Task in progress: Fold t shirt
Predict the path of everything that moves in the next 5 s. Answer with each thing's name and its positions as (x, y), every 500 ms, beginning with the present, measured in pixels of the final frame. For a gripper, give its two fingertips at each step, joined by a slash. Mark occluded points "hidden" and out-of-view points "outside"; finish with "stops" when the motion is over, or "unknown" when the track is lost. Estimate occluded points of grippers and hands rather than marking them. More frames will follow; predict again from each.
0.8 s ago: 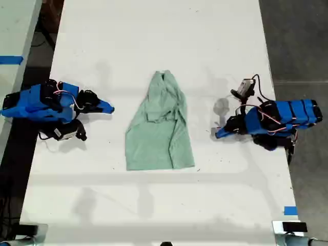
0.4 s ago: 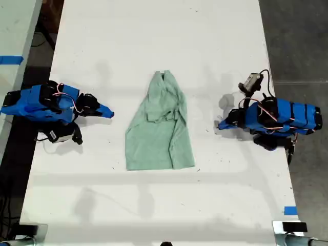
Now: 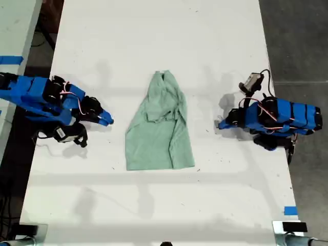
green t-shirt: (160, 128) (160, 128) (159, 128) (152, 129) (156, 126) (157, 124) stops
robot's left gripper: (110, 124)/(112, 123) (125, 143)/(132, 142) (132, 140)/(133, 140) (123, 129)/(123, 129) (149, 128)/(149, 128) (162, 131)/(163, 131) (156, 121)/(159, 121) (116, 104)/(116, 104) (116, 115)/(116, 115) stops

